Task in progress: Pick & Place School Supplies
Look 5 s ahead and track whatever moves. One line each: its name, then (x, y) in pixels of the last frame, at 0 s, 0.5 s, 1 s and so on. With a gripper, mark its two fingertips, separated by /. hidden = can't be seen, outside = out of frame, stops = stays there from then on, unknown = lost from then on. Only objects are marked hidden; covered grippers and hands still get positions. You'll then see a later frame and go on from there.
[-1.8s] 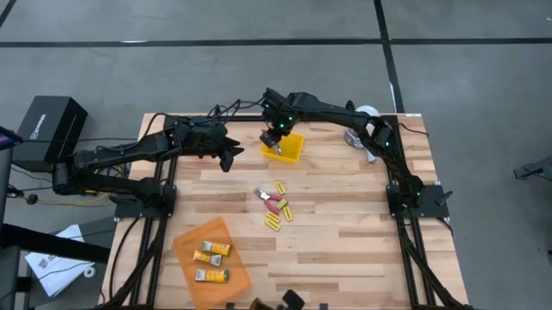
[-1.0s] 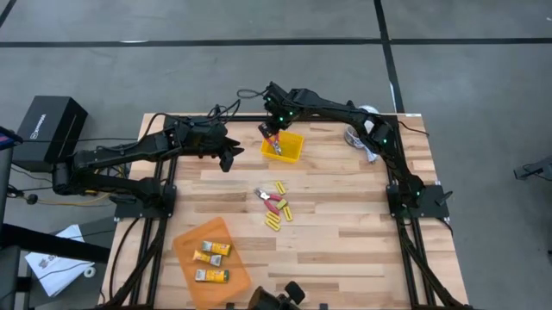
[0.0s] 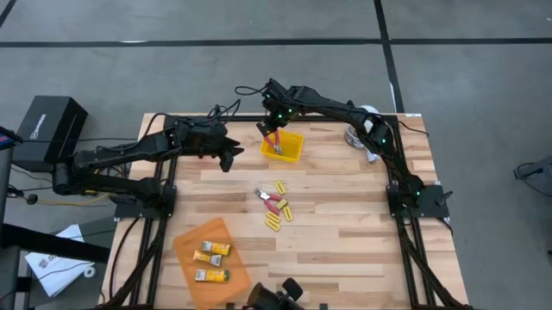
red-handled pliers: (273, 142) (276, 145) (277, 145) (278, 146) (279, 145) (280, 145) (283, 147) stops
robot's left gripper: (240, 143)/(244, 149) (240, 143)/(244, 149) (240, 143)/(244, 149) (240, 143)/(244, 149) (239, 146)/(243, 151) (240, 149)/(243, 154) (240, 148)/(244, 153) (247, 153)/(248, 159) (253, 174)/(253, 181) (256, 186)/(253, 197) (260, 185)/(257, 197)
robot's right gripper: (267, 129)/(272, 126) (272, 132)/(277, 129) (272, 133)/(278, 129) (274, 140)/(279, 136) (287, 145)/(291, 141) (299, 148)/(303, 144) (282, 137)/(286, 133) (266, 152)/(269, 148) (265, 133)/(266, 127) (276, 131)/(277, 123) (277, 130)/(277, 122)

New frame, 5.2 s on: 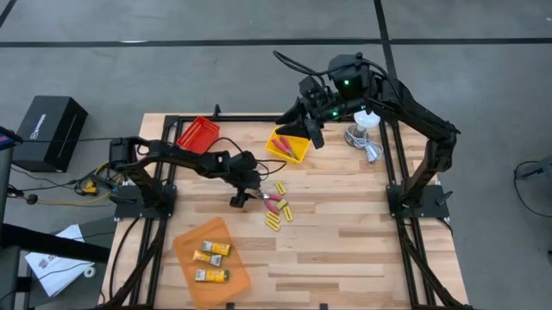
red-handled pliers: (269, 200) (272, 197) (276, 195) (277, 184) (276, 159) (276, 139) (280, 141) (285, 143) stops
yellow battery: (281, 203) (286, 201) (291, 199) stops
robot's left gripper: (260, 187)/(257, 198) (262, 188)/(259, 198) (261, 192)/(261, 194) (269, 183)/(269, 185) (260, 151)/(261, 153) (261, 141)/(261, 143) (271, 137)/(270, 139) (272, 142)/(272, 144) (275, 137)/(274, 145) (276, 132)/(277, 141) (268, 154)/(269, 161)
robot's right gripper: (277, 131)/(277, 122) (274, 130)/(274, 122) (273, 129)/(273, 122) (274, 128)/(273, 121) (273, 121)/(272, 114) (273, 121)/(272, 114) (274, 122)/(272, 115) (274, 121)/(272, 114) (274, 121)/(272, 115) (272, 117)/(270, 109) (280, 94)/(276, 82)

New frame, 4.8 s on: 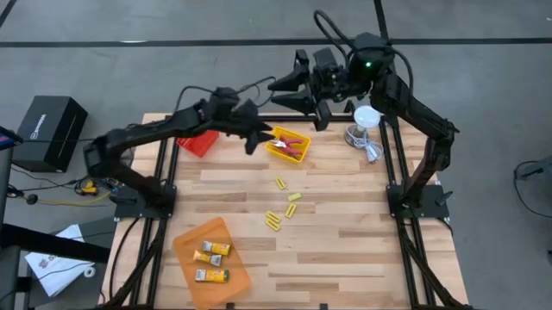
robot's left gripper: (273, 132)/(275, 139) (270, 182)/(271, 187) (272, 187)/(275, 194) (277, 182)/(280, 189) (281, 176)/(281, 176) (285, 187)/(285, 187) (281, 177)/(281, 177) (281, 180)/(281, 180) (279, 181)/(279, 181) (271, 187)/(271, 187) (276, 184)/(276, 184)
robot's right gripper: (272, 100)/(269, 90) (292, 92)/(292, 82) (318, 152)/(317, 144) (315, 174)/(315, 168) (314, 146)/(315, 142) (314, 148)/(314, 148) (314, 152)/(314, 152) stops

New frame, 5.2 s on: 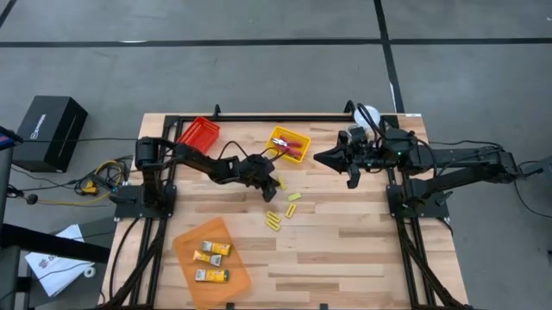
robot's left gripper: (280, 185)/(280, 185) (281, 182)/(281, 182) (278, 182)/(278, 182) (272, 187)/(272, 187) (272, 189)/(272, 189) (270, 183)/(270, 183) (258, 176)/(258, 178) (260, 165)/(260, 171) (260, 165)/(260, 171) (267, 171)/(268, 175) (275, 172)/(277, 174)
robot's right gripper: (314, 157)/(314, 157) (314, 157)/(314, 157) (314, 157)/(314, 157) (314, 158)/(314, 158) (314, 159)/(314, 159) (318, 153)/(318, 153) (319, 148)/(319, 148) (321, 141)/(321, 141) (308, 142)/(308, 142) (308, 136)/(308, 136) (316, 130)/(316, 130)

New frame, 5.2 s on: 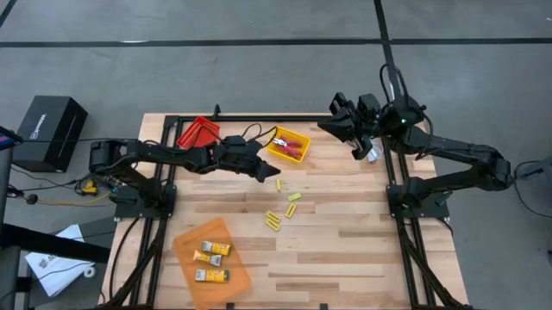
robot's left gripper: (278, 170)/(280, 171) (279, 158)/(281, 159) (282, 163)/(283, 164) (280, 150)/(281, 151) (279, 147)/(280, 147) (280, 146)/(280, 147) (280, 146)/(280, 147) (272, 166)/(272, 166) (260, 188)/(260, 188) (276, 188)/(276, 188) (273, 180)/(273, 180)
robot's right gripper: (318, 125)/(318, 125) (317, 130)/(317, 130) (311, 134)/(311, 134) (302, 133)/(302, 133) (300, 122)/(300, 122) (301, 123)/(301, 123) (301, 122)/(301, 122) (303, 117)/(303, 117) (305, 113)/(305, 113) (315, 127)/(315, 127) (319, 133)/(319, 133)

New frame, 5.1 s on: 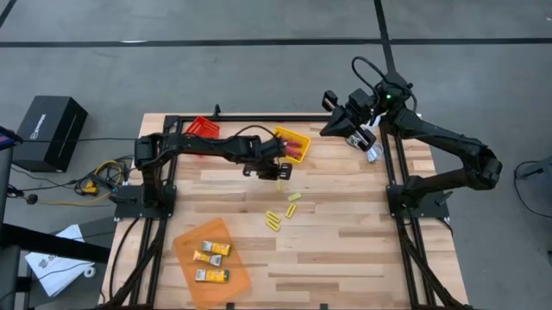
robot's left gripper: (278, 178)/(278, 178) (285, 175)/(286, 175) (285, 179)/(286, 179) (269, 182)/(281, 183) (268, 180)/(279, 182) (270, 184)/(280, 185) (273, 185)/(283, 185) (275, 184)/(283, 185) (278, 186)/(282, 187) (282, 181)/(283, 181) (276, 163)/(278, 164)

